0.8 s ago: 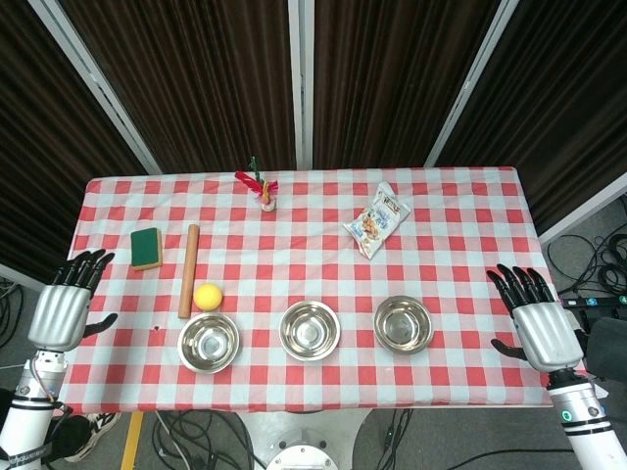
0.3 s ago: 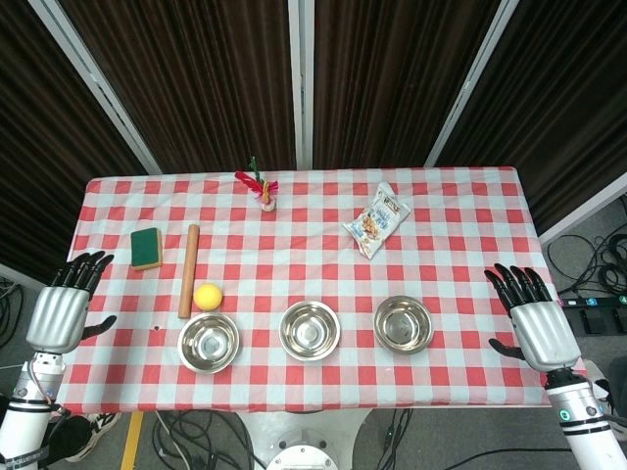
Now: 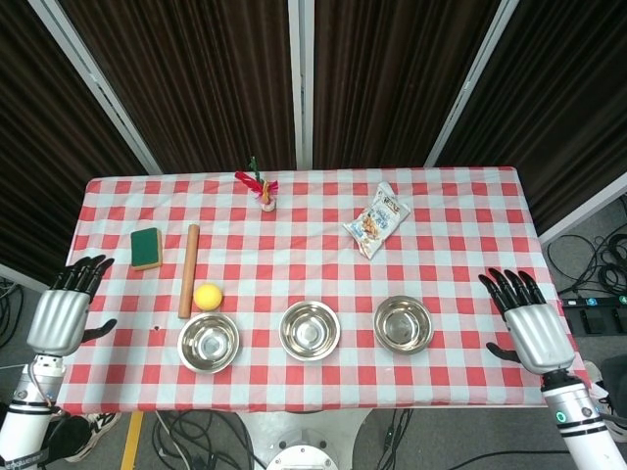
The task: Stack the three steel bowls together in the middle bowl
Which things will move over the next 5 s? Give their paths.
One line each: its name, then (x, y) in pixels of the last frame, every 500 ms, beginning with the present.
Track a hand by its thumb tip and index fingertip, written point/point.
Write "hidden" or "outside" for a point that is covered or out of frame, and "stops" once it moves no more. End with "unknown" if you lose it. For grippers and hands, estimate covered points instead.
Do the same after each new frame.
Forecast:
steel bowl: (403, 325) (403, 325) (403, 325) (403, 325) (403, 325) (402, 324) (396, 321) (367, 315) (322, 327) (307, 329) (307, 329)
left robot hand: (116, 320)/(114, 259) (112, 320)/(109, 258) (102, 323)/(95, 261) (99, 324)/(93, 262) (98, 323)/(92, 261) (95, 323)/(89, 261) (93, 322)/(86, 261) (91, 319)/(83, 259) (85, 320)/(74, 260) (85, 319)/(73, 258) (109, 342)/(110, 282)
right robot hand: (487, 344)/(479, 275) (458, 360)/(434, 301) (436, 363)/(413, 324) (424, 359)/(403, 324) (413, 356)/(395, 325) (410, 354)/(392, 325) (402, 351)/(384, 322) (374, 346)/(356, 318) (333, 356)/(312, 331) (342, 358)/(299, 317) (412, 311)/(388, 249)

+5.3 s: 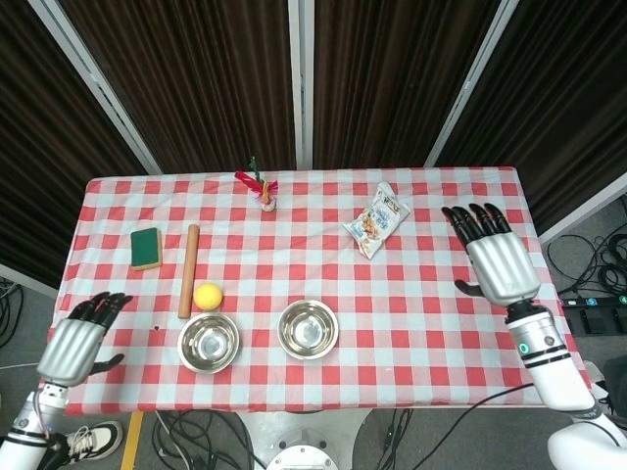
steel bowl: (209, 343) (209, 343) (208, 343) (207, 343) (208, 342) (209, 342) (210, 340) (211, 340) (218, 335) (272, 327) (307, 322)
left robot hand: (123, 355)/(132, 297) (164, 376)/(186, 334) (180, 388)/(204, 350) (188, 381)/(210, 349) (198, 378)/(214, 350) (202, 374)/(220, 348) (200, 372)/(218, 346) (200, 373)/(217, 348) (208, 368)/(222, 345) (258, 361)/(275, 337) (292, 355)/(312, 330)
right robot hand: (455, 282)/(442, 209) (465, 284)/(453, 209) (462, 287)/(450, 212) (467, 287)/(456, 212) (473, 285)/(464, 212) (481, 285)/(474, 210) (487, 285)/(480, 210) (487, 285)/(481, 211) (484, 280)/(480, 204) (505, 265)/(518, 183) (528, 255)/(553, 168)

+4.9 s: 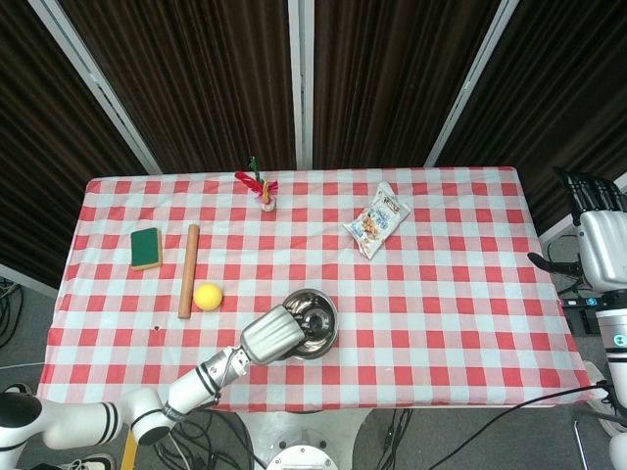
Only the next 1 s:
left robot hand: (292, 354)/(311, 330) (290, 358)/(317, 331) (217, 308)/(234, 273)
right robot hand: (528, 255)/(554, 167) (526, 255)/(551, 168) (509, 282)/(517, 201)

